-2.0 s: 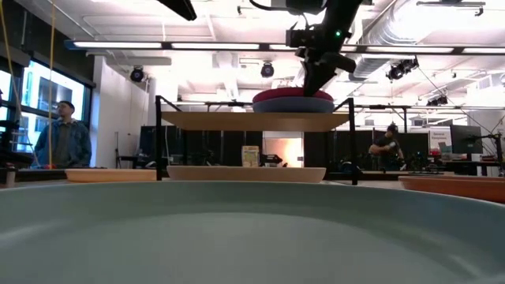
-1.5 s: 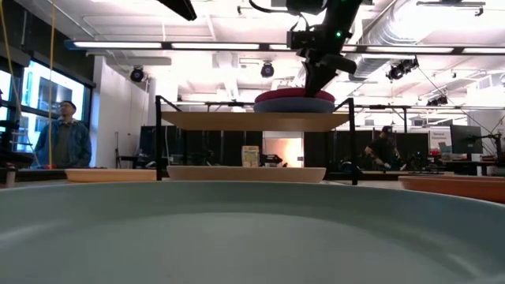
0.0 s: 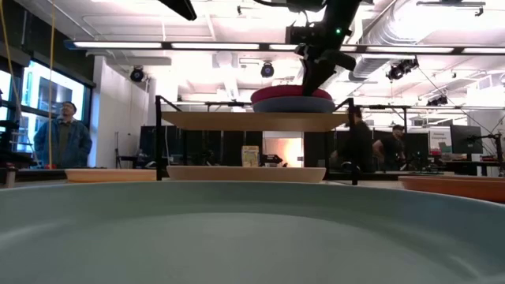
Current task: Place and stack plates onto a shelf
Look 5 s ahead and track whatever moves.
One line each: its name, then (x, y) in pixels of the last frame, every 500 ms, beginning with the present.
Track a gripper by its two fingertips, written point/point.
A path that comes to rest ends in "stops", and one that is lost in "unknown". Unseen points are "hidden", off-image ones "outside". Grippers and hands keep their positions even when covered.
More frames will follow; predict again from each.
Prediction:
robot's left gripper: (196, 19)/(193, 19) (196, 19)/(193, 19) (196, 19)/(193, 19) (196, 19)/(193, 19) (196, 19)/(193, 19) (196, 19)/(193, 19) (207, 9)/(205, 9) (215, 0)/outside outside outside (216, 1)/outside
robot's right gripper: (303, 97)/(303, 97) (306, 99)/(305, 98) (308, 94)/(305, 91) (310, 84)/(307, 82) (310, 84)/(308, 83) (322, 73)/(320, 77) (328, 84)/(333, 89) (321, 109)/(331, 116) (317, 133)/(329, 142) (316, 160)/(329, 165) (308, 167)/(321, 172)

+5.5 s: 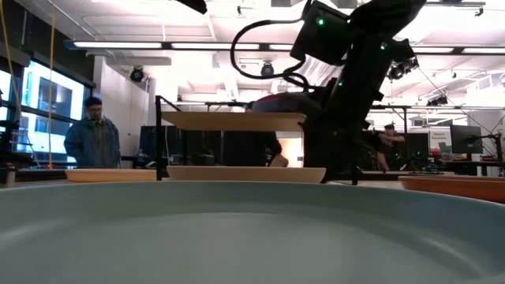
beige plate: (246, 175) (256, 161) (265, 146) (272, 103) (288, 57) (295, 58) (295, 73) (294, 86) (294, 95) stops
robot's left gripper: (206, 12)/(205, 9) (206, 16)/(205, 13) (200, 21)/(199, 18) (194, 25)/(193, 22) (194, 25)/(193, 22) (198, 23)/(197, 19) stops
robot's right gripper: (305, 179)/(317, 183) (308, 181)/(308, 181) (301, 136)/(301, 136) (300, 88)/(300, 88) (313, 45)/(313, 45) (322, 54)/(322, 54) (320, 77)/(320, 77) (319, 89)/(319, 89) (322, 94)/(322, 94) (321, 100)/(321, 100) (321, 100)/(321, 100)

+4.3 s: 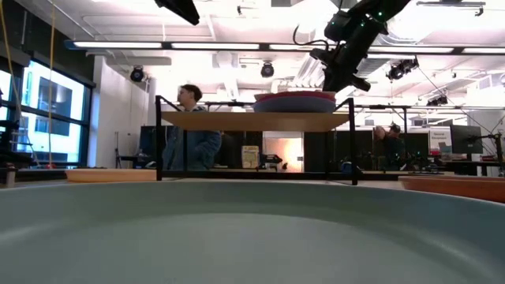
robot's left gripper: (198, 24)/(198, 21) (198, 24)/(199, 21) (198, 24)/(198, 21) (198, 24)/(198, 21) (213, 12)/(217, 7) (215, 10)/(218, 6) (215, 10)/(218, 6) (215, 10)/(218, 6) (221, 5)/(225, 1) (215, 13)/(214, 5) (130, 33)/(121, 24)
robot's right gripper: (321, 100)/(321, 100) (321, 100)/(321, 100) (321, 100)/(321, 100) (321, 100)/(321, 100) (321, 100)/(321, 100) (318, 98)/(322, 101) (310, 77)/(316, 82) (307, 38)/(311, 46) (303, 19)/(307, 30) (306, 8)/(310, 20) (305, 6)/(311, 18)

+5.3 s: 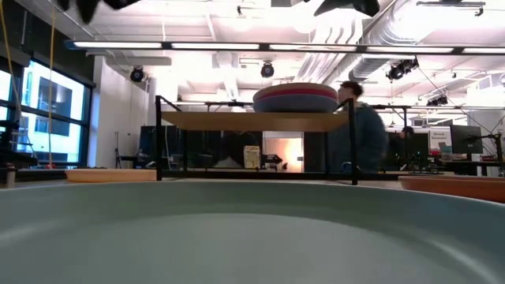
purple plate: hidden hidden hidden hidden hidden (1, 163) (2, 163) (4, 166) (4, 178) stops
robot's left gripper: (86, 26)/(68, 15) (4, 98)/outside outside outside outside outside outside outside outside outside outside
robot's right gripper: (305, 2)/(312, 14) (297, 17)/(306, 28) (296, 34)/(305, 44) stops

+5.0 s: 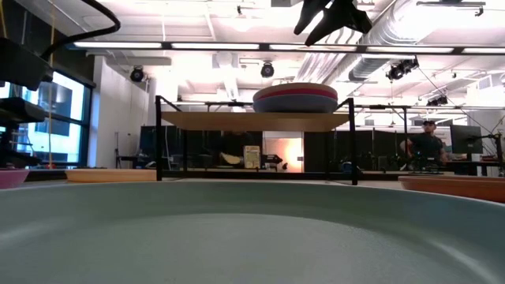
purple plate: (4, 178) hidden hidden (17, 127) (86, 91) (174, 75) (212, 71) (230, 82) (234, 81) (239, 80) (241, 76)
robot's left gripper: outside outside outside outside (92, 111)/(92, 111) (160, 90)/(160, 90) (174, 94)/(174, 94) (193, 94)/(193, 94) (200, 87)/(200, 87) stops
robot's right gripper: (296, 34)/(305, 43) (296, 34)/(305, 43) (296, 34)/(305, 43) (287, 22)/(296, 34) (287, 23)/(295, 35) (280, 42)/(288, 51) (273, 40)/(282, 51) (265, 46)/(276, 59) (265, 61)/(276, 72) (268, 66)/(271, 70) (270, 68)/(270, 69)

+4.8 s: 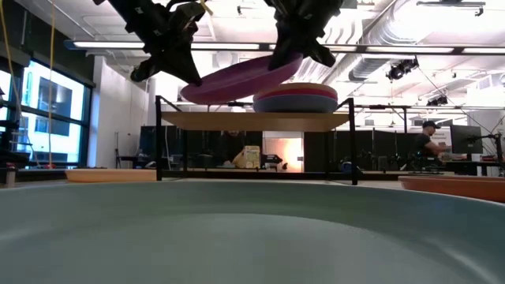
purple plate: (241, 79) (241, 72) (248, 69) (275, 60) (292, 61) (295, 77) (295, 82) (295, 86) (294, 89) stops
robot's left gripper: (200, 86)/(200, 86) (206, 81)/(208, 78) (205, 60)/(209, 53) (200, 41)/(204, 34) (200, 41)/(204, 34) (198, 44)/(202, 37) (196, 47)/(200, 40) stops
robot's right gripper: (270, 69)/(270, 69) (269, 67)/(269, 67) (275, 66)/(275, 66) (296, 47)/(296, 47) (321, 60)/(321, 60) (316, 77)/(316, 77) (315, 86)/(315, 86) (316, 93)/(317, 93) (312, 90)/(319, 96) (317, 94)/(325, 99) (321, 71)/(328, 78)

